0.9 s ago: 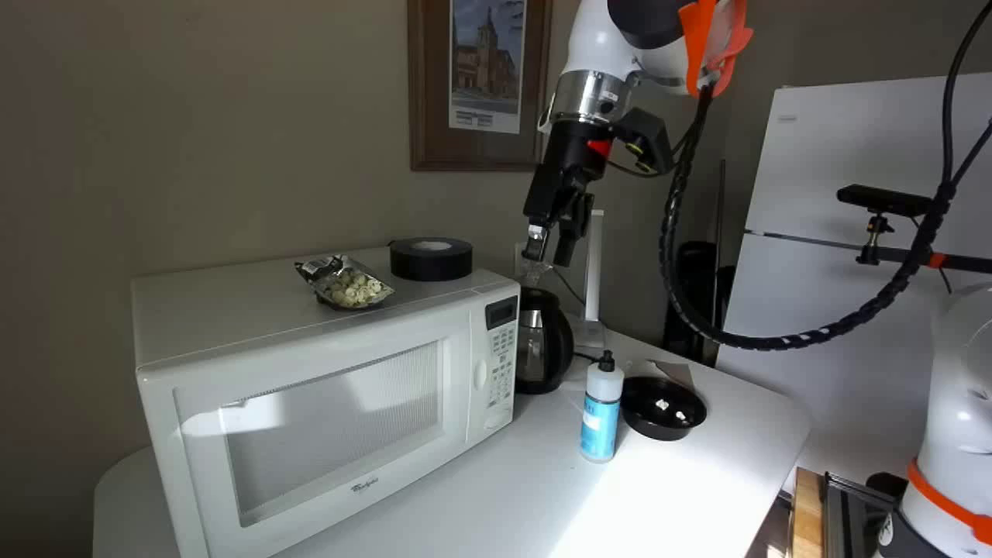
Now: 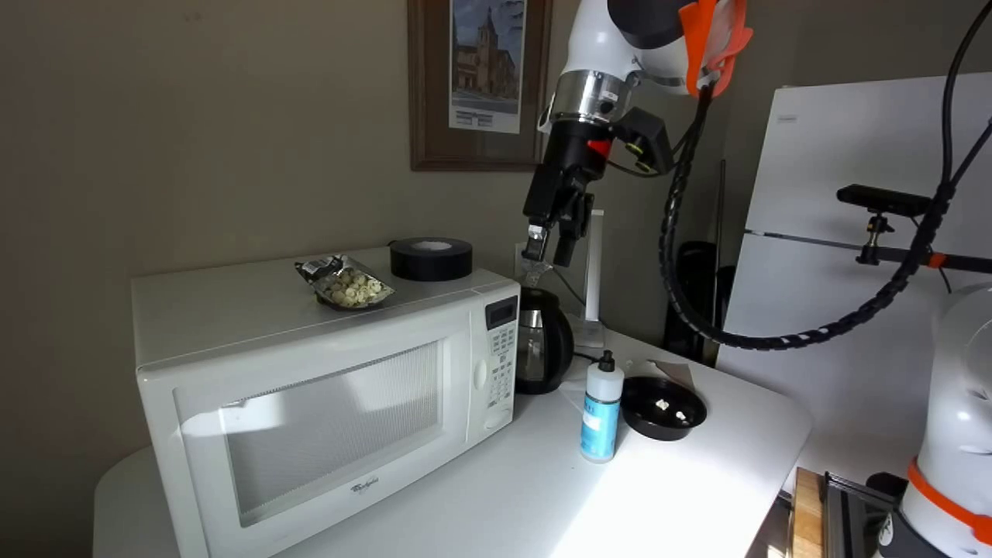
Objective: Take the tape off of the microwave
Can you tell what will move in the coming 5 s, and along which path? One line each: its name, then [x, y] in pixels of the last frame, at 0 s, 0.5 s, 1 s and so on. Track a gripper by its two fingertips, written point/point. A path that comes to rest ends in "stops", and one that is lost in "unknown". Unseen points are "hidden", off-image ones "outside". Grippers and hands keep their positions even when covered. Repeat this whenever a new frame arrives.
gripper: [560, 266]/[535, 262] [560, 266]/[535, 261] [544, 190]/[517, 184] [498, 170]/[471, 170] [491, 181]/[467, 186] [471, 213]/[458, 228] [449, 225]/[442, 240] [443, 229]/[435, 243] [425, 252]/[417, 268] [422, 265]/[417, 274] [428, 260]/[423, 267]

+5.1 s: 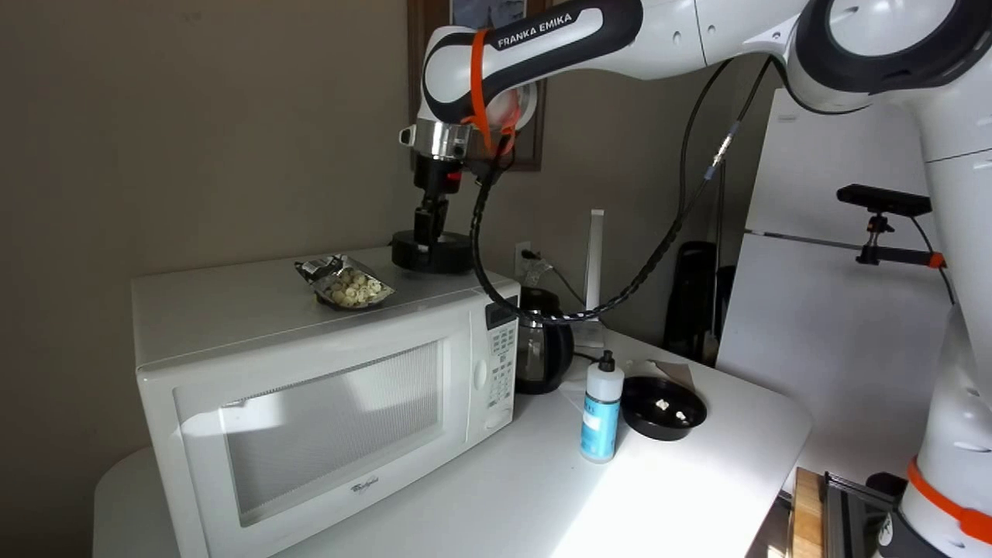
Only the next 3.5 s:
black tape roll: [434, 251] [476, 250] [519, 311] [533, 391] [480, 457] [408, 530] [380, 556] [378, 556]
gripper: [430, 257]/[425, 264] [466, 251]/[453, 256] [499, 300]/[479, 305] [540, 407]/[526, 426] [481, 464]/[467, 491] [388, 551]/outside outside unknown

